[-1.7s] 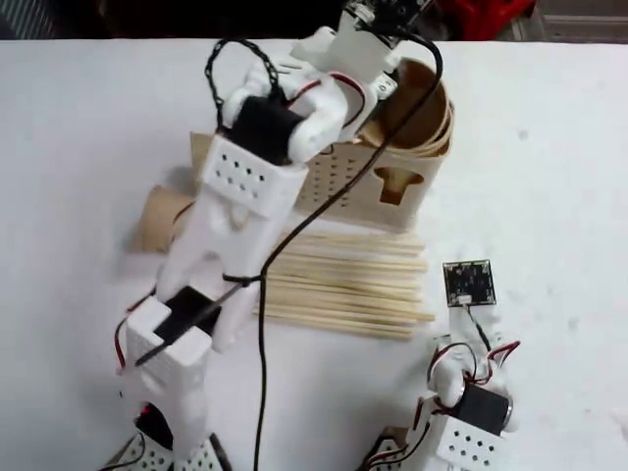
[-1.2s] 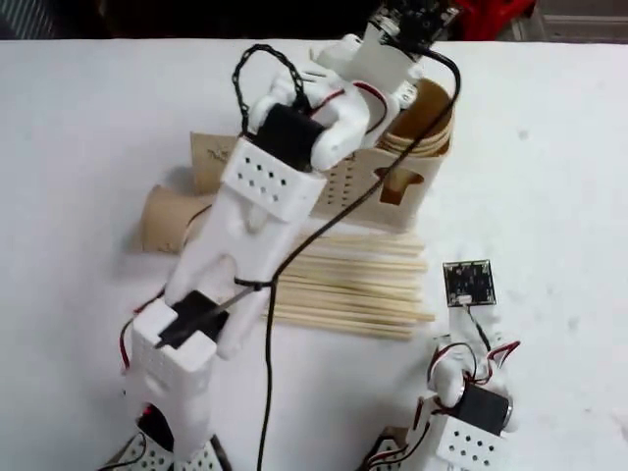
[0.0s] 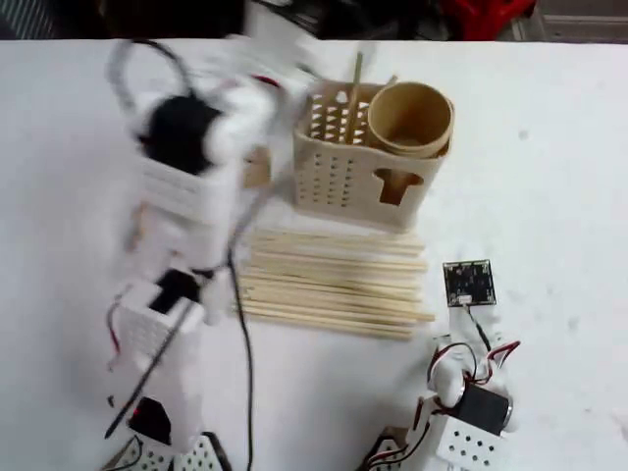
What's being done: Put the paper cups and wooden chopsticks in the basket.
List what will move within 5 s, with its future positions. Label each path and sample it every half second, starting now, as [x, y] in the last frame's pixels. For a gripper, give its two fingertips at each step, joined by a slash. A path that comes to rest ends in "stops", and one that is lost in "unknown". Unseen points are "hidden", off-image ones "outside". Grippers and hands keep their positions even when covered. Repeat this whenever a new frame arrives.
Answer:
brown paper cup: [185, 225] [185, 225] [185, 225] [202, 228] [242, 236] [277, 243] hidden hidden [381, 79] [401, 93] [406, 97]
wooden chopstick: [331, 240] [331, 240] [331, 240] [334, 240] [349, 239] [366, 238] stops
left gripper: [253, 96]/[281, 112] [197, 150]/[224, 159] [141, 203]/[166, 206] [171, 217]/[189, 219] [233, 227]/[246, 230] [279, 229]/[293, 235] [274, 207]/[288, 215] [316, 122]/[329, 132] [384, 100]/[396, 111] [400, 111]/[423, 134] [365, 104]/[399, 133]

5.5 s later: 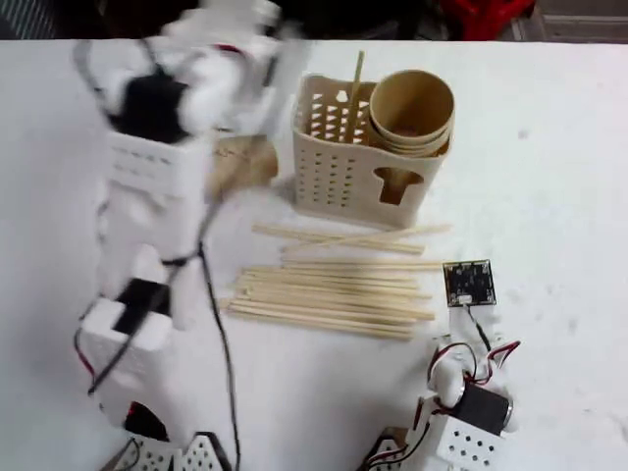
printed brown paper cup: [234, 168] [234, 168] [241, 179] [250, 193] [249, 193] [249, 193] [254, 192] [217, 161] [194, 116] [273, 70] [384, 98]
left gripper: [231, 83]/[267, 96] [162, 121]/[202, 123] [182, 140]/[223, 143] [187, 135]/[228, 139] [170, 157]/[201, 164] [175, 208]/[190, 225] [214, 186]/[228, 204] [184, 158]/[197, 171] [165, 118]/[177, 128] [230, 78]/[244, 90] [334, 99]/[347, 111]

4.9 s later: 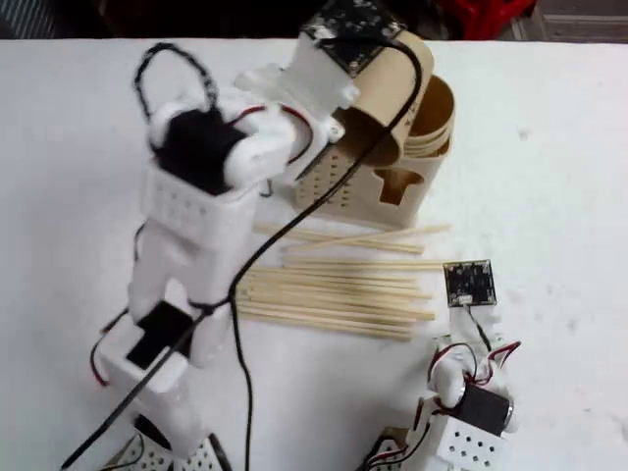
printed brown paper cup: [383, 99] [388, 96] [388, 100] [394, 107] [408, 109] [413, 102] [415, 104] [413, 112] stops
left gripper: [332, 100]/[344, 112] [339, 97]/[351, 109] [339, 97]/[355, 114] [341, 91]/[363, 116] [349, 79]/[371, 102] [373, 82]/[394, 102] [390, 91]/[410, 109] [398, 103]/[417, 120] [398, 106]/[417, 124] [324, 89]/[350, 108] [236, 139]/[261, 158]

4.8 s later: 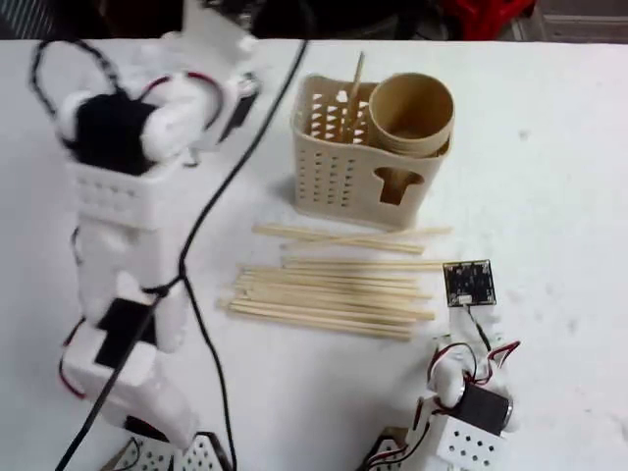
brown paper cup: [409, 125] [409, 125] [409, 125] [409, 125] [409, 125] [409, 116] [410, 75] [409, 69] stops
brown paper cup: [410, 121] [410, 121] [410, 121] [410, 121] [410, 121] [410, 112] [411, 70] [410, 64] stops
printed brown paper cup: [411, 116] [411, 116] [411, 116] [411, 116] [411, 116] [411, 107] [412, 65] [411, 59] stops
beige plastic basket: [368, 155] [368, 155] [368, 155] [368, 155] [368, 155] [369, 147] [375, 108] stops
wooden chopstick: [334, 290] [334, 290] [334, 290] [335, 276] [331, 248] [321, 203] [315, 174] [306, 202] [292, 245] [274, 246] [255, 235]
left gripper: [218, 77]/[251, 94] [263, 234]/[277, 253] [297, 282]/[306, 300] [303, 277]/[310, 290] [294, 260]/[300, 270] [267, 231]/[274, 240] [257, 216]/[266, 226] [255, 240]/[263, 249] [257, 272]/[273, 295] [269, 229]/[290, 253] [284, 167]/[308, 188]

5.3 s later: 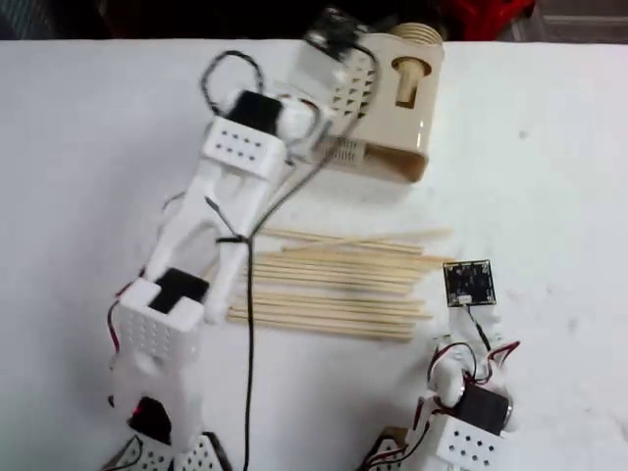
brown paper cup: [410, 65] [410, 65] [410, 65] [410, 65] [410, 65] [410, 65] [410, 65] [410, 65] [414, 63] [422, 60] [405, 60]
printed brown paper cup: [411, 60] [411, 60] [411, 60] [411, 60] [411, 60] [411, 60] [411, 60] [411, 60] [415, 59] [423, 55] [405, 55]
wooden chopstick: hidden hidden hidden hidden hidden hidden hidden hidden hidden [361, 83] [346, 89]
wooden chopstick: hidden hidden hidden hidden hidden hidden hidden hidden hidden [352, 84] [339, 89]
left gripper: [292, 134]/[318, 153] [210, 156]/[237, 165] [135, 194]/[162, 193] [143, 206]/[169, 206] [142, 204]/[172, 205] [145, 235]/[177, 240] [154, 252]/[185, 259] [159, 254]/[190, 262] stops
right gripper: [444, 343]/[461, 343] [444, 343]/[461, 343] [441, 343]/[459, 343] [415, 344]/[431, 340] [399, 334]/[415, 325] [435, 312]/[456, 304] [425, 216]/[452, 211] [404, 139]/[433, 135] [397, 156]/[422, 149] [391, 174]/[411, 163] [395, 184]/[414, 171]

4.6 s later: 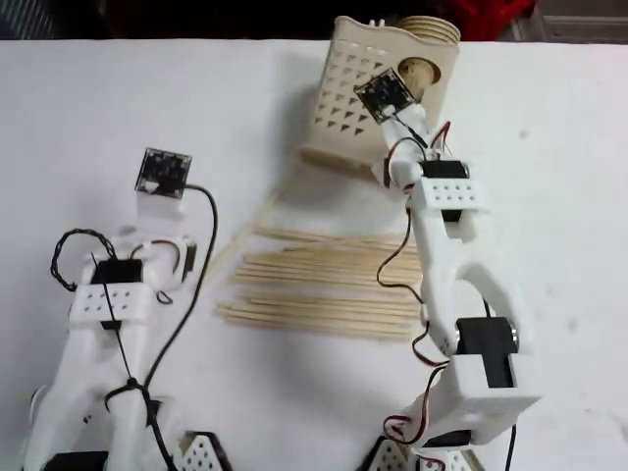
brown paper cup: [420, 64] [399, 65] [400, 77] [391, 74] [382, 71] [373, 69] [373, 69] [373, 69] [392, 78] [411, 87] [430, 96]
brown paper cup: [422, 59] [399, 60] [399, 71] [390, 68] [380, 66] [371, 64] [371, 64] [371, 64] [391, 73] [411, 81] [432, 90]
printed brown paper cup: [423, 54] [398, 55] [399, 65] [390, 63] [380, 61] [370, 59] [370, 59] [370, 59] [391, 67] [412, 76] [433, 84]
beige plastic basket: [379, 100] [367, 109] [366, 130] [361, 125] [357, 120] [352, 115] [352, 115] [352, 115] [365, 129] [378, 143] [391, 157]
wooden chopstick: [367, 243] [367, 243] [366, 237] [366, 225] [365, 213] [365, 200] [365, 200] [365, 200] [365, 214] [365, 228] [365, 241]
wooden chopstick: [360, 83] [341, 91] [321, 103] [326, 100] [332, 96] [338, 93] [338, 93] [338, 93] [337, 73] [336, 52] [336, 31]
wooden chopstick: [352, 84] [335, 91] [314, 103] [320, 102] [326, 100] [332, 99] [332, 99] [332, 99] [315, 103] [298, 107] [281, 111]
right gripper: [391, 177]/[410, 165] [396, 186]/[415, 174] [408, 246]/[425, 234] [400, 220]/[419, 209] [391, 194]/[414, 184] [383, 168]/[408, 160] [389, 226]/[410, 214] [410, 186]/[438, 178] [415, 209]/[440, 200] [421, 232]/[442, 223] [426, 255]/[444, 245]

